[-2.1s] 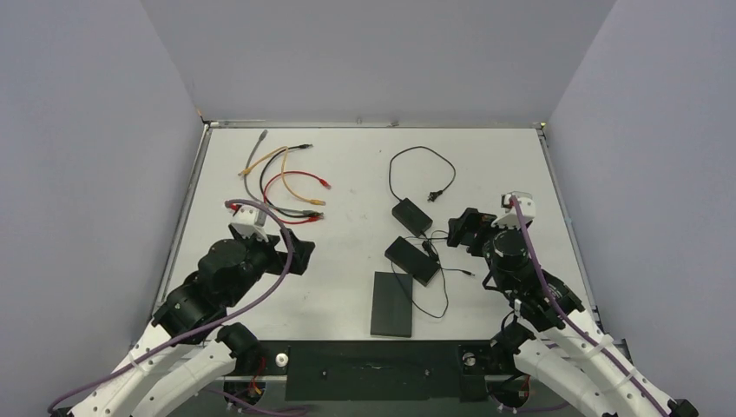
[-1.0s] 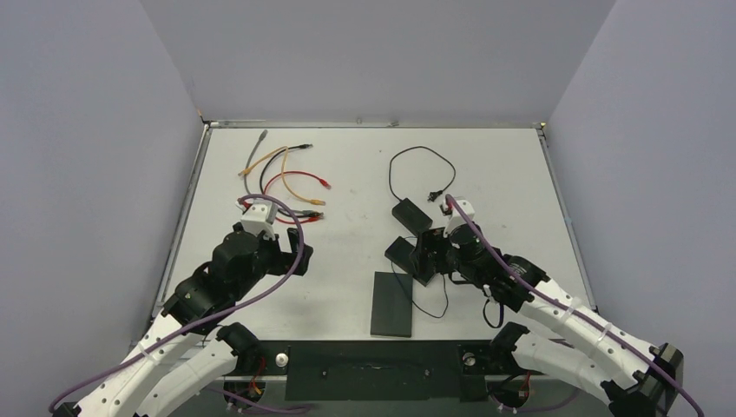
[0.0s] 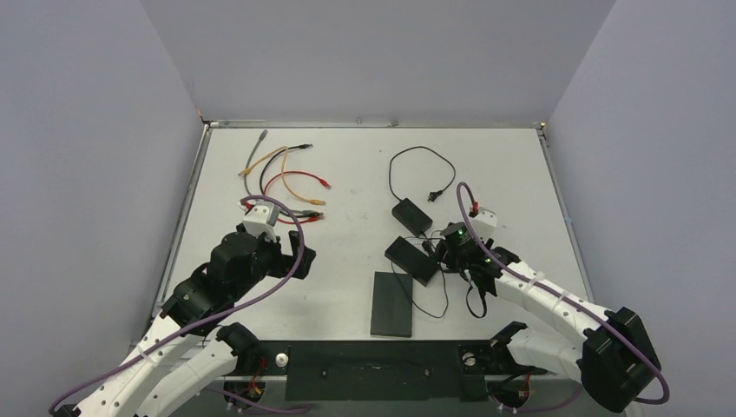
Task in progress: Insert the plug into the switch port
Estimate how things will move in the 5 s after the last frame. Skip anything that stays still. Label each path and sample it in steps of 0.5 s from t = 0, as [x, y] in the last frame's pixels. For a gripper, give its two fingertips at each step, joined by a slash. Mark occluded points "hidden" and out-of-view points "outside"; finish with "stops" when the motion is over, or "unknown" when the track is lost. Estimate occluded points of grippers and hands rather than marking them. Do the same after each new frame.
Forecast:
black barrel plug on thin cable: [398, 244] [398, 244] [398, 244] [398, 243] [398, 235] [398, 225] [399, 224] [398, 220] [380, 220] [338, 253] [317, 276]
robot's left gripper: [283, 246]/[315, 252] [282, 246]/[314, 252] [282, 246]/[314, 252] [282, 246]/[314, 252] [281, 246]/[313, 252] [281, 246]/[313, 252] [282, 246]/[314, 252] [283, 246]/[315, 254] [296, 249]/[324, 262] [311, 257]/[332, 276] [320, 266]/[337, 286]
robot's right gripper: [443, 253]/[460, 261] [424, 238]/[436, 245] [400, 231]/[412, 238] [397, 233]/[405, 238] [400, 234]/[406, 238] [404, 237]/[404, 237] [395, 233]/[395, 233] [384, 244]/[384, 244] [375, 274]/[375, 274] [367, 302]/[367, 302] [365, 320]/[365, 320]

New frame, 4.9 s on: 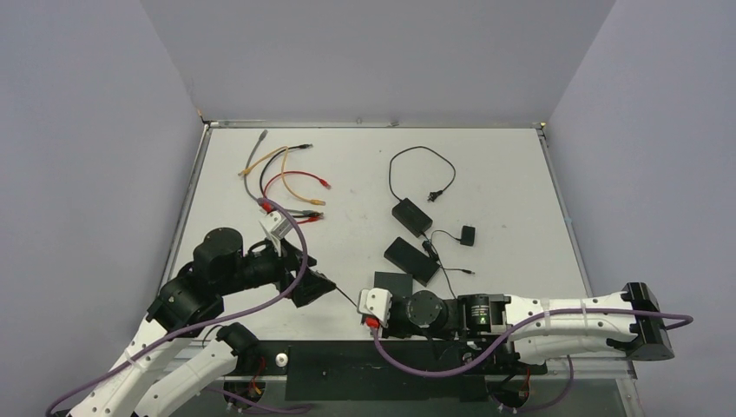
robot's left gripper: [318, 263]/[336, 283] [325, 275]/[337, 295] [328, 281]/[336, 295] [329, 285]/[334, 292] [330, 285]/[332, 290] [330, 286]/[332, 289] [330, 285]/[332, 288] [331, 287]/[331, 287] [333, 284]/[333, 284] [338, 281]/[338, 281] [338, 282]/[338, 282]
robot's right gripper: [364, 316]/[364, 316] [367, 317]/[367, 317] [370, 315]/[370, 315] [372, 313]/[372, 313] [376, 315]/[376, 315] [379, 312]/[379, 312] [380, 312]/[380, 312] [380, 313]/[380, 313] [380, 309]/[384, 296] [359, 302]/[362, 288] [342, 299]/[344, 288]

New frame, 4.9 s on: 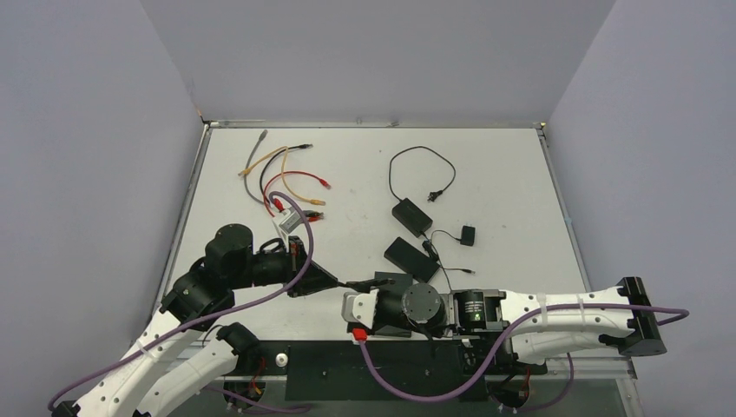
flat dark grey network switch: [392, 304] [392, 304] [392, 304] [392, 304] [392, 304] [392, 304] [392, 304] [392, 304] [388, 304] [362, 306] [352, 308]
black barrel plug on thin cable: [325, 281] [326, 282] [327, 282] [353, 275] [406, 257] [433, 254] [432, 268] [421, 283] [408, 292] [381, 294] [376, 295]
robot's left gripper: [338, 282]/[338, 282] [338, 283]/[338, 283] [338, 283]/[338, 283] [332, 275]/[339, 282] [335, 274]/[343, 279] [339, 280]/[348, 282] [341, 284]/[350, 284] [339, 286]/[350, 284] [332, 281]/[344, 278] [317, 284]/[330, 279] [313, 288]/[327, 282]
robot's right gripper: [344, 300]/[345, 288] [339, 292]/[340, 287] [340, 287]/[340, 287] [354, 281]/[354, 281] [416, 249]/[416, 249] [438, 247]/[438, 247] [432, 274]/[432, 274] [421, 289]/[421, 289] [412, 300]/[412, 300] [379, 301]/[379, 301] [378, 297]/[378, 297]

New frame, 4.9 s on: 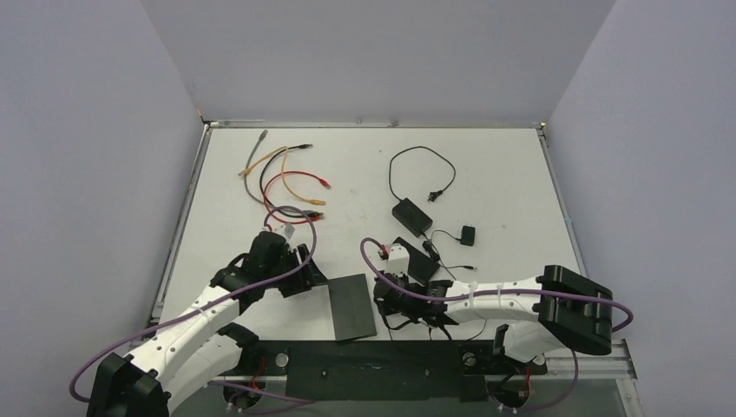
flat dark grey network switch: [352, 308] [352, 308] [351, 308] [349, 308] [348, 308] [348, 308] [350, 307] [362, 306] [377, 303] [383, 299] [383, 299]
black barrel plug on thin cable: [375, 295] [384, 299] [382, 305] [378, 312] [361, 329] [324, 339] [318, 341] [336, 334] [363, 330] [384, 329] [401, 325]
robot's left gripper: [313, 287]/[326, 281] [321, 293]/[334, 287] [327, 292]/[340, 286] [321, 274]/[335, 269] [331, 258]/[345, 256] [323, 243]/[338, 240] [299, 239]/[314, 234] [296, 239]/[311, 234] [321, 244]/[333, 241] [355, 258]/[368, 257] [376, 249]/[387, 249]
robot's right gripper: [377, 299]/[377, 299] [387, 307]/[387, 307] [374, 317]/[374, 317] [382, 318]/[382, 318] [360, 335]/[360, 335] [318, 338]/[318, 338] [322, 340]/[322, 340] [342, 333]/[342, 333] [375, 326]/[375, 326] [389, 332]/[389, 332] [398, 334]/[398, 334]

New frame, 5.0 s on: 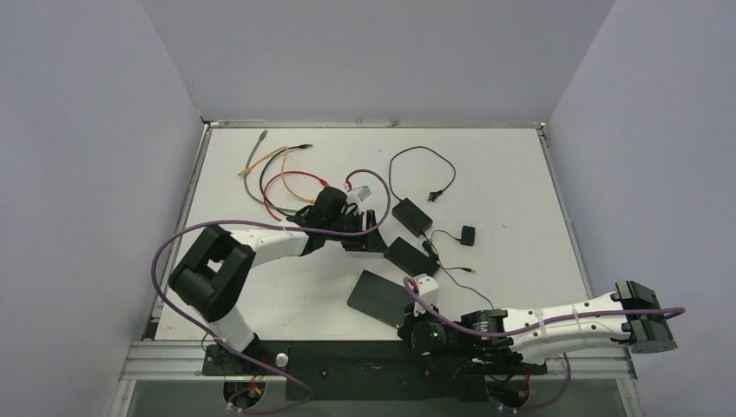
flat dark grey network switch: [383, 299] [383, 299] [383, 299] [379, 303] [363, 311] [355, 313] [351, 313] [351, 313] [351, 311] [350, 306] [347, 299]
black barrel plug on thin cable: [403, 325] [422, 318] [414, 319] [401, 311] [377, 292] [377, 287] [382, 296] [379, 317] [375, 319] [370, 311] [366, 302]
robot's left gripper: [377, 249]/[388, 249] [381, 255]/[391, 255] [375, 265]/[385, 266] [368, 273]/[378, 274] [352, 289]/[361, 289] [334, 288]/[345, 289] [328, 287]/[339, 287] [334, 279]/[346, 279] [343, 277]/[354, 276] [345, 277]/[356, 277] [342, 273]/[353, 272]
robot's right gripper: [400, 333]/[400, 333] [423, 318]/[423, 318] [425, 311]/[425, 311] [418, 304]/[418, 304] [399, 293]/[399, 293] [376, 274]/[376, 274] [387, 312]/[387, 312] [385, 339]/[385, 339] [380, 335]/[380, 335] [381, 317]/[381, 317] [379, 308]/[379, 308]

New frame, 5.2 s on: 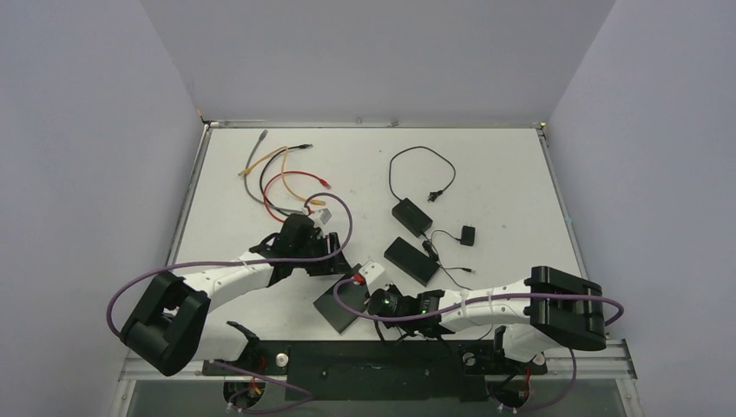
robot's right gripper: [381, 307]/[381, 307] [386, 305]/[386, 305] [383, 303]/[383, 303] [383, 301]/[383, 301] [383, 301]/[383, 301] [381, 300]/[381, 300] [379, 299]/[379, 299] [378, 295]/[378, 295] stops

